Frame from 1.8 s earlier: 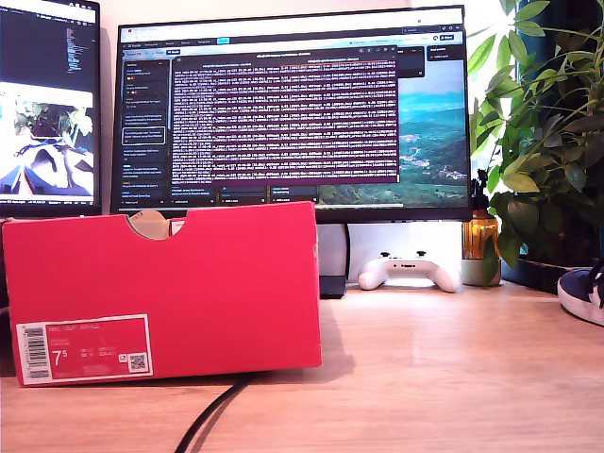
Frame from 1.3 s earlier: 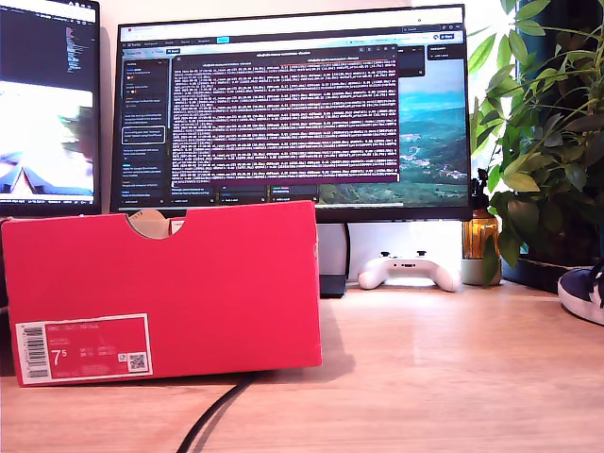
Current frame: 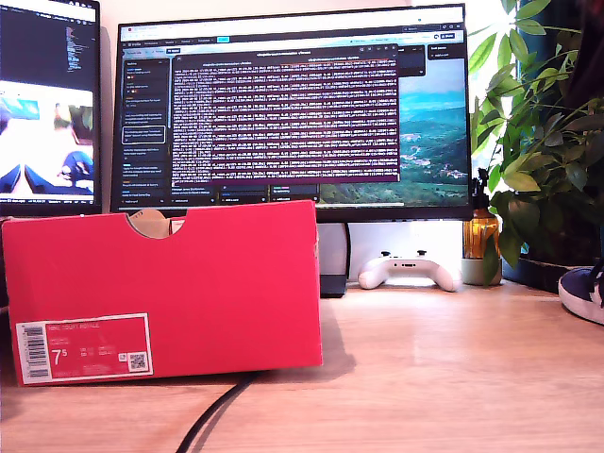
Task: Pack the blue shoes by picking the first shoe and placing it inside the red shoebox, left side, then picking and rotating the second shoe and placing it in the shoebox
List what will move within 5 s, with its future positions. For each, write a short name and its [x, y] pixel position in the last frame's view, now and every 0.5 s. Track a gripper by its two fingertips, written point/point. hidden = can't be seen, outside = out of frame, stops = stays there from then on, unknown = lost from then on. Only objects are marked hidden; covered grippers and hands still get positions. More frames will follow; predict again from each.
red shoebox: [164, 293] [164, 293] [164, 293] [164, 293] [164, 293] [167, 293] [173, 293] [179, 293] stops
left gripper: outside outside outside outside outside outside outside outside [33, 301]/[26, 308] [31, 310]/[25, 319] [30, 311]/[25, 321]

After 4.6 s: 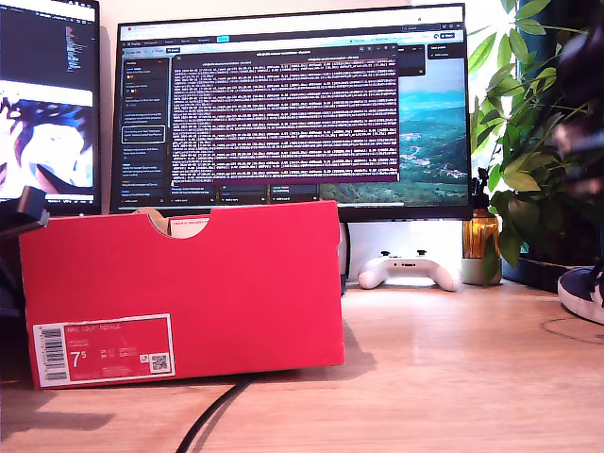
blue sneaker with white sole: [587, 296] [588, 297] [562, 268] [432, 140] [326, 94] [245, 176] [205, 202] [186, 247] [173, 270] [170, 278] [170, 278]
right gripper: outside outside [546, 244]/[555, 247] [399, 114]/[408, 118] [304, 49]/[313, 54] [218, 143]/[227, 149] [177, 170]/[187, 175] [155, 214]/[165, 219] [131, 216]/[151, 226] [145, 178]/[188, 196] [300, 145]/[350, 159]

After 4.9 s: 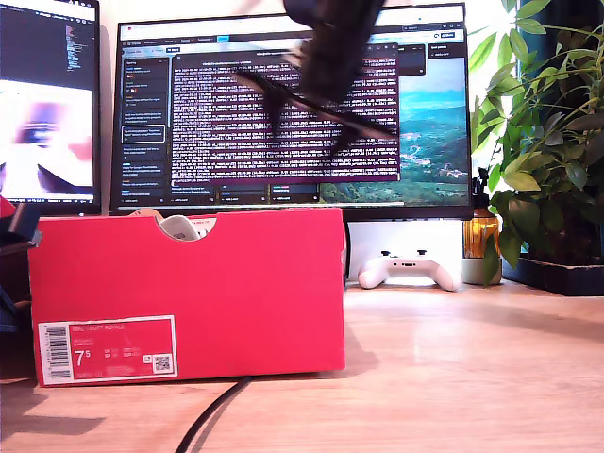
blue sneaker with white sole: hidden hidden hidden hidden hidden hidden hidden hidden hidden [578, 297] [494, 220]
right gripper: [275, 143]/[328, 160] [399, 155]/[437, 159] outside outside outside outside outside outside outside outside outside

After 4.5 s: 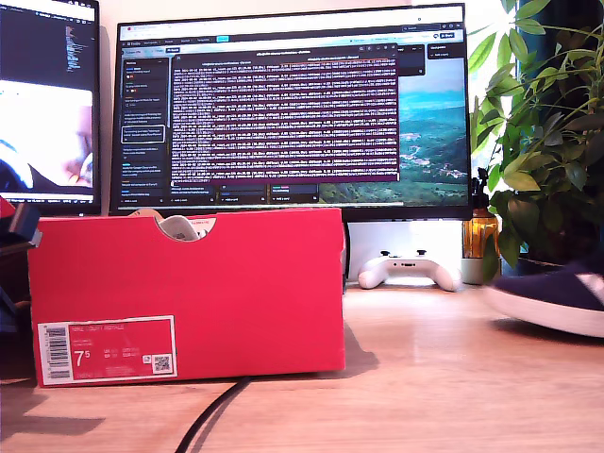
blue sneaker with white sole: [578, 297] [494, 220] [410, 144] [333, 90] [288, 138] [266, 214] [278, 241] hidden hidden hidden hidden
left gripper: [23, 320]/[17, 329] [23, 320]/[17, 329] [23, 320]/[17, 329] [23, 320]/[17, 329] [23, 320]/[17, 329] [23, 320]/[17, 329] [23, 320]/[17, 329] [23, 320]/[17, 329] [22, 318]/[17, 328] [22, 316]/[17, 327] [33, 260]/[30, 269]
right gripper: outside outside outside [372, 51]/[379, 53] [320, 90]/[328, 93] [286, 169]/[294, 171] [286, 188]/[294, 189] [265, 181]/[274, 178] [276, 185]/[282, 183] [286, 189]/[291, 189] [343, 212]/[347, 212]

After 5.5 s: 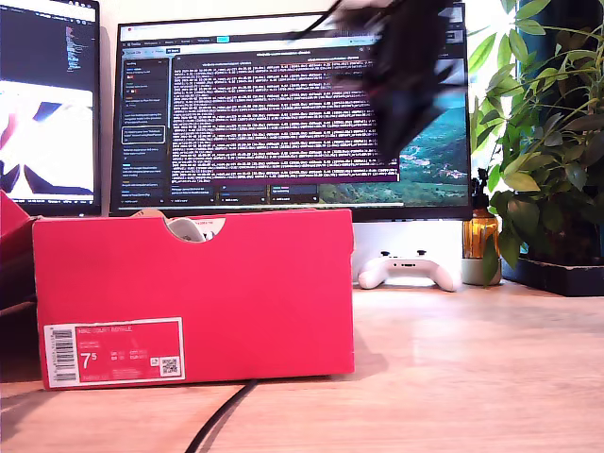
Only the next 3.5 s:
right gripper: [382, 166]/[387, 166] [447, 165]/[452, 165] [500, 180]/[506, 181] outside outside outside outside outside

